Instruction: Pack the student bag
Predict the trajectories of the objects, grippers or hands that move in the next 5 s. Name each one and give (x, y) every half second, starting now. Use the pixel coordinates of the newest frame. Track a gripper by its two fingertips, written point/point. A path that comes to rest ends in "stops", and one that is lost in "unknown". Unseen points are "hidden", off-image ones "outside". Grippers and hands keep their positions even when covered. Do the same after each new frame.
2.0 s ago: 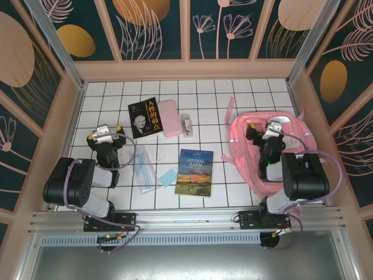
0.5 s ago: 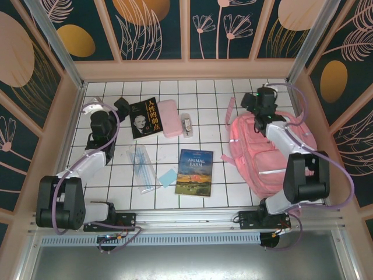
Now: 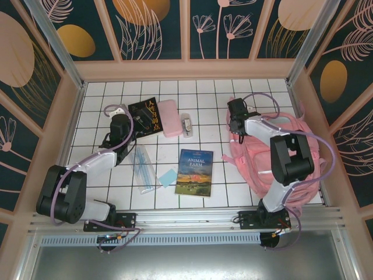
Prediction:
pink backpack: (274, 157) (256, 145) (220, 117) (220, 116) (225, 113) (231, 110) (237, 107) (236, 106) (231, 104) stops
robot's left gripper: (135, 121)/(148, 111) (135, 122)/(148, 112) (145, 124)/(157, 114) (180, 122)/(192, 115) (195, 129)/(208, 122) (205, 106)/(219, 100) (182, 100)/(197, 94) (203, 132)/(216, 124) (187, 108)/(202, 100) (172, 112)/(189, 106) (176, 130)/(192, 124)
robot's right gripper: (240, 128)/(245, 129) (228, 109)/(228, 109) (188, 80)/(198, 81) (246, 97)/(258, 101) (253, 119)/(260, 125) (236, 128)/(239, 131) (256, 106)/(264, 113) (250, 123)/(256, 131) (214, 128)/(220, 134) (252, 115)/(260, 124) (253, 123)/(260, 134)

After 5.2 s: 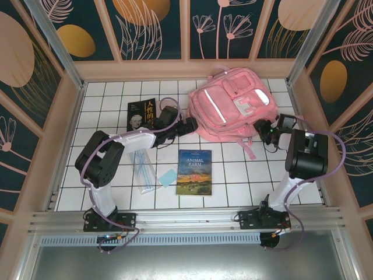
pink backpack: (232, 105) (224, 98) (216, 95) (214, 94) (213, 94) (213, 94) (211, 94) (213, 95) (218, 100) (227, 104) (233, 105)
small clear stationery case: (181, 120) (178, 121) (178, 121) (178, 121) (178, 121) (178, 121) (178, 121) (178, 121) (178, 123) (180, 131) (181, 136)
robot's left gripper: (178, 130)/(194, 124) (198, 132)/(212, 129) (216, 127)/(224, 127) (218, 122)/(228, 125) (217, 115)/(230, 118) (221, 115)/(222, 115) (220, 120)/(220, 121) (215, 128)/(215, 128) (190, 135)/(190, 135) (212, 135)/(212, 135) (231, 131)/(231, 131)
robot's right gripper: (254, 125)/(257, 130) (245, 113)/(246, 113) (236, 107)/(236, 107) (235, 104)/(235, 104) (234, 103)/(234, 103) (233, 103)/(233, 103) (232, 105)/(232, 106) (234, 108)/(235, 108) (244, 114)/(244, 115) (245, 103)/(255, 114) (244, 121)/(254, 133)

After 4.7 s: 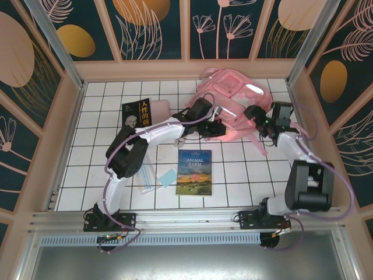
robot's left gripper: (225, 132)/(225, 132) (230, 133)/(230, 133) (223, 141)/(224, 141) (203, 132)/(203, 132) (211, 138)/(212, 138) (240, 137)/(240, 137) (234, 144)/(235, 144) (199, 134)/(199, 134) (199, 123)/(200, 123) (224, 129)/(224, 129) (223, 133)/(224, 133)
robot's right gripper: (246, 112)/(256, 124) (240, 128)/(248, 141) (231, 133)/(231, 133) (239, 132)/(239, 132) (250, 125)/(250, 125) (255, 114)/(267, 128) (241, 135)/(242, 138) (246, 135)/(246, 136) (250, 126)/(251, 127) (254, 119)/(263, 133) (239, 124)/(245, 137)

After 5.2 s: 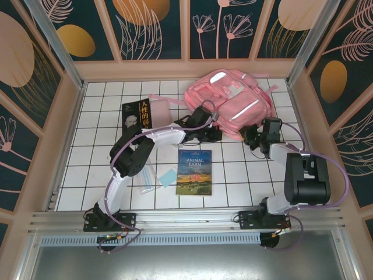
Animal Farm book: (194, 172) (194, 172) (194, 172) (194, 172) (192, 172) (192, 170) (200, 153) (203, 132) (201, 123) (194, 110) (189, 97)
small clear stationery case: (181, 136) (181, 136) (181, 135) (181, 135) (181, 135) (181, 135) (183, 126) stops
robot's left gripper: (221, 137)/(221, 137) (201, 123)/(201, 123) (175, 122)/(192, 118) (168, 160)/(179, 157) (179, 164)/(184, 163) (178, 164)/(184, 162) (174, 150)/(189, 145) (183, 125)/(194, 121) (194, 121)/(195, 120) (185, 113)/(186, 112) (186, 100)/(186, 99)
robot's right gripper: (240, 131)/(240, 133) (239, 130)/(239, 130) (219, 124)/(229, 137) (205, 161)/(215, 166) (203, 168)/(208, 171) (203, 166)/(206, 167) (210, 148)/(210, 148) (217, 124)/(217, 124) (215, 118)/(215, 118) (214, 113)/(224, 123) (196, 114)/(201, 124)

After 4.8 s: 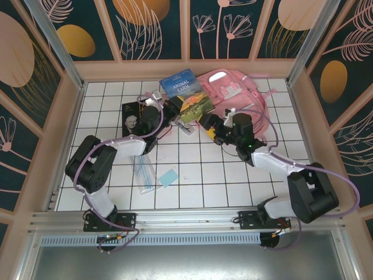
Animal Farm book: (187, 96) (192, 98) (240, 90) (274, 98) (276, 106) (274, 106) (277, 106) (289, 103) (277, 108) (245, 109) (224, 98)
robot's left gripper: (182, 99)/(182, 98) (187, 102)/(188, 101) (202, 101)/(212, 97) (220, 105)/(232, 111) (224, 118)/(235, 127) (224, 118)/(234, 128) (228, 124)/(229, 124) (221, 103)/(222, 103) (221, 87)/(221, 87) stops
robot's right gripper: (199, 119)/(206, 130) (198, 112)/(198, 113) (240, 100)/(240, 101) (277, 110)/(278, 111) (273, 116)/(273, 117) (272, 117)/(272, 118) (272, 117)/(273, 119) (285, 114)/(286, 115) (278, 118)/(278, 119) (245, 125)/(245, 126) (228, 104)/(229, 105)

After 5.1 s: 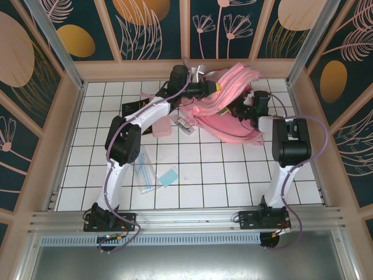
black book with portrait: (137, 118) (137, 118) (137, 118) (137, 118) (137, 118) (137, 118) (138, 114) (140, 112) (139, 114) (137, 118) (137, 118)
robot's left gripper: (219, 88)/(219, 87) (218, 87)/(218, 86) (214, 88)/(218, 85) (154, 87)/(166, 80) (122, 115)/(136, 106) (120, 127)/(135, 120) (123, 121)/(132, 118) (125, 118)/(127, 117) (127, 99)/(127, 99) (125, 106)/(131, 103) (116, 125)/(124, 120)
robot's right gripper: (225, 104)/(225, 105) (223, 99)/(229, 108) (252, 97)/(263, 107) (204, 101)/(216, 105) (161, 105)/(170, 105) (164, 109)/(175, 109) (172, 106)/(183, 107) (175, 103)/(186, 104) (175, 106)/(185, 107) (169, 104)/(176, 105) (143, 115)/(149, 116)

